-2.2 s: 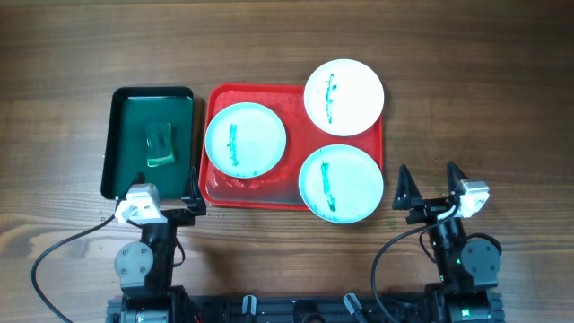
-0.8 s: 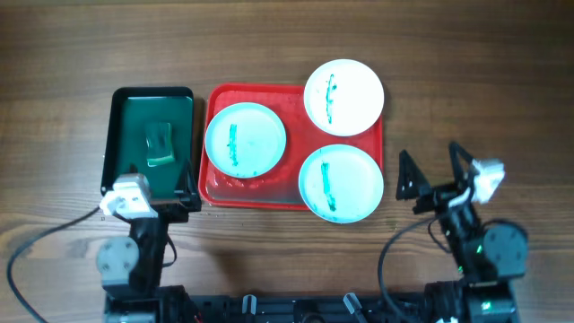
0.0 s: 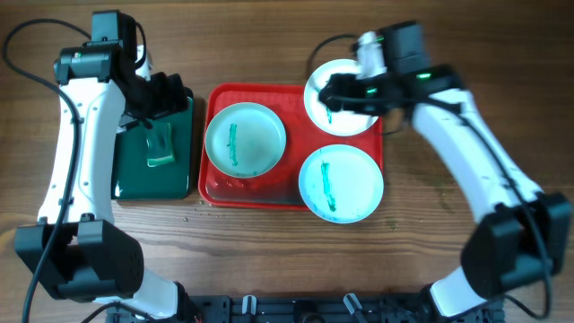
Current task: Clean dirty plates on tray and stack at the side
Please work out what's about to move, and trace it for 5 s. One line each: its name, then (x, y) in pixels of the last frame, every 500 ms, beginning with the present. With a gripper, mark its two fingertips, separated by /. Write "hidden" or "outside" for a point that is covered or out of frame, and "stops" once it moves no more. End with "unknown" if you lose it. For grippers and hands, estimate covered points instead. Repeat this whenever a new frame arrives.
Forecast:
green sponge: (160, 144) (160, 144) (160, 144) (160, 144) (161, 146) (175, 145) (210, 138) (244, 141) (255, 135) (254, 122) (244, 139)
robot's left gripper: (142, 119)/(184, 105) (119, 125)/(161, 107) (130, 131)/(151, 123) (156, 144)/(171, 141) (159, 147)/(166, 145) (163, 120)/(163, 120) (228, 128)/(228, 128) (254, 158)/(254, 158) (230, 129)/(230, 129) (255, 115)/(255, 115) (242, 125)/(242, 125)
robot's right gripper: (320, 97)/(347, 100) (280, 137)/(290, 137) (283, 136)/(283, 136) (282, 136)/(283, 136) (282, 135)/(283, 136) (282, 135)/(282, 135) (280, 136)/(280, 136) (284, 134)/(284, 134) stops

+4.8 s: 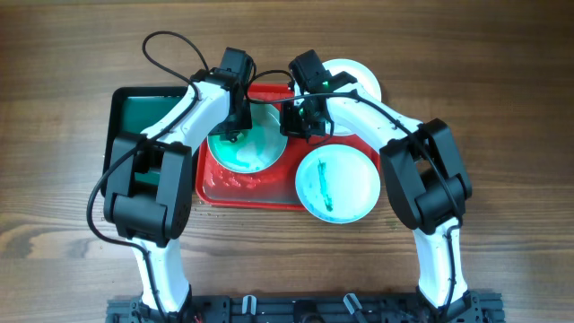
green sponge: (233, 134) (261, 148) (242, 120) (259, 147) (211, 126) (167, 117) (167, 117) (169, 118) (182, 118) (198, 118) (202, 118)
light blue plate: (248, 137) (248, 136) (247, 132) (247, 137) (248, 132) (262, 125) (270, 104) (275, 91) (272, 110) (319, 102) (422, 109)
robot's left gripper: (229, 127)/(229, 127) (266, 149)/(266, 149) (240, 108)/(240, 108) (260, 153)/(260, 153) (212, 110)/(212, 110) (157, 105)/(157, 105) (162, 105)/(162, 105) (164, 105)/(164, 105) (167, 105)/(168, 105) (198, 105)/(198, 105) (199, 105)/(199, 105)
robot's right gripper: (285, 132)/(286, 132) (286, 132)/(286, 132) (284, 133)/(284, 133) (284, 133)/(285, 133) (284, 133)/(284, 133) (299, 113)/(300, 113) (295, 102)/(295, 102) (297, 94)/(297, 94) (276, 124)/(277, 124) (371, 85)/(371, 85) (469, 134)/(470, 135)

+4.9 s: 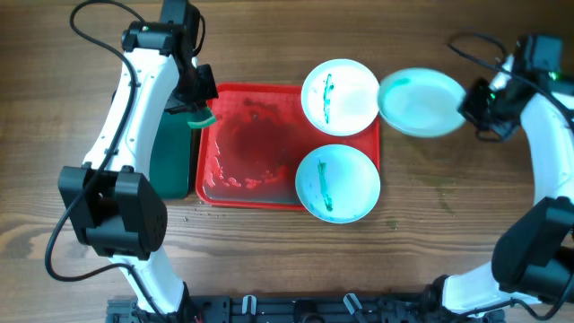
green sponge: (201, 118) (205, 118) (222, 116) (222, 116) (222, 116) (222, 116) (222, 114) (229, 123) (240, 135) (248, 147) (241, 154)
light blue plate: (422, 102) (425, 138) stops
light blue plate: (338, 183) (338, 183) (338, 183) (338, 183) (340, 182) (279, 134) (260, 143) (258, 140) stops
robot's left gripper: (199, 105)/(199, 105) (203, 105)/(203, 105) (221, 104)/(221, 104) (221, 103)/(221, 103) (221, 103)/(221, 103) (221, 103)/(221, 103) (222, 101)/(222, 101) (228, 113)/(228, 112) (247, 123)/(247, 123) (257, 158)/(257, 158) (228, 143)/(228, 143)
robot's right gripper: (466, 115)/(466, 115) (452, 163)/(457, 167) (398, 150)/(411, 154) (372, 181)/(386, 183) (379, 188)/(379, 188) (320, 139)/(320, 139) (293, 145)/(301, 146) (296, 147)/(297, 147) (295, 149)/(295, 149) stops

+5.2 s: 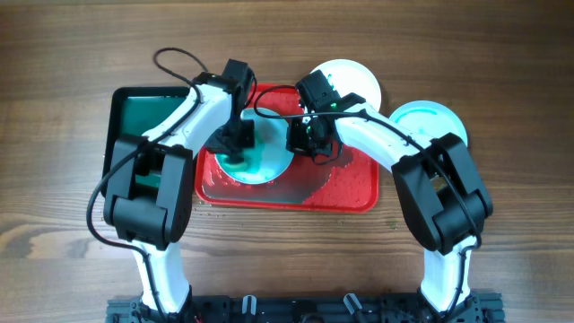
green sponge: (235, 156) (240, 159) (245, 162) (251, 148) (259, 133) (264, 155) (230, 144) (258, 143) (228, 132) (189, 122) (159, 118)
light blue plate: (255, 146) (253, 149) (252, 151) (251, 149) (250, 146) (249, 149) (246, 150) (248, 151) (250, 148) (255, 137) (264, 121)
robot's left gripper: (239, 156)/(239, 156) (285, 137)/(285, 137) (233, 134)/(233, 134) (269, 153)/(269, 153) (230, 133)/(230, 133) (268, 156)/(268, 156) (226, 129)/(226, 129) (261, 158)/(261, 158) (243, 126)/(243, 126) (163, 101)/(164, 101) (154, 104)/(154, 104)
robot's right gripper: (292, 149)/(292, 149) (297, 144)/(297, 144) (289, 149)/(289, 149) (289, 150)/(289, 150) (288, 148)/(288, 148) (288, 150)/(289, 150) (287, 148)/(287, 148) (287, 150)/(287, 150) (288, 147)/(288, 147) (295, 135)/(295, 135) (291, 120)/(292, 120)

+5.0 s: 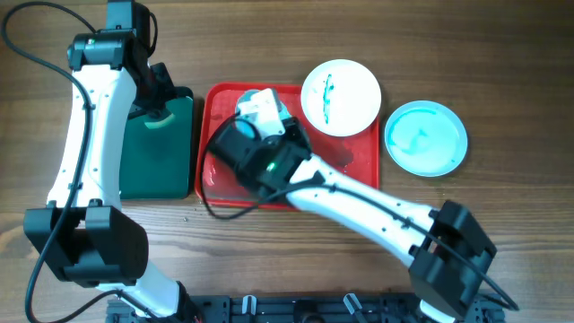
light blue plate: (264, 121) (276, 114) (272, 127) (256, 154) (252, 162) (255, 161) (255, 161) (253, 159) (251, 146) (277, 117) (276, 107)
robot's right gripper: (291, 120)/(292, 120) (294, 109)/(294, 109) (280, 125)/(280, 125) (290, 122)/(290, 122) (277, 149)/(287, 149) (286, 150)/(303, 150) (291, 149)/(308, 150) (285, 152)/(297, 153) (283, 155)/(284, 155) (319, 115)/(319, 115) (312, 107)/(312, 107)

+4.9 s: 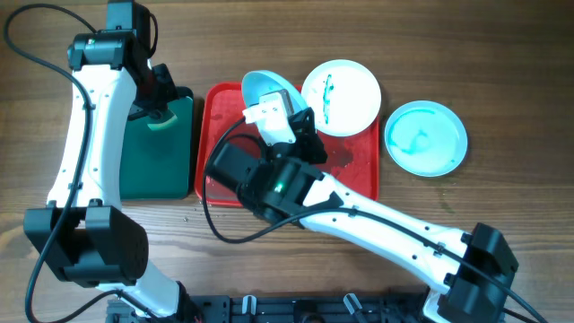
green sponge: (161, 119) (161, 119) (164, 119) (189, 115) (220, 110) (220, 110) (220, 110) (220, 110) (220, 110) (224, 111) (241, 119)
light blue plate: (276, 108) (275, 103) (281, 102) (348, 110) (429, 125) (426, 137) stops
white plate: (341, 97) (341, 97) (341, 97) (341, 97) (341, 97) (337, 100) (316, 118) (295, 136) (290, 139) (284, 140) (268, 136)
robot's left gripper: (157, 106)/(157, 106) (157, 106)/(157, 106) (157, 106)/(157, 105) (179, 100)/(179, 100) (218, 98)/(218, 98) (218, 97)/(218, 97) (218, 97)/(218, 97) (218, 97)/(218, 97) (218, 96)/(218, 96) (218, 96)/(218, 96) (243, 111)/(244, 111)
robot's right gripper: (310, 109)/(310, 109) (313, 103)/(313, 103) (299, 111)/(299, 111) (407, 92)/(408, 92) (461, 149)/(471, 157) (377, 111)/(394, 119) (354, 129)/(358, 131) (322, 141)/(335, 138) (316, 125)/(327, 121) (322, 136)/(323, 136) (305, 145)/(305, 145)

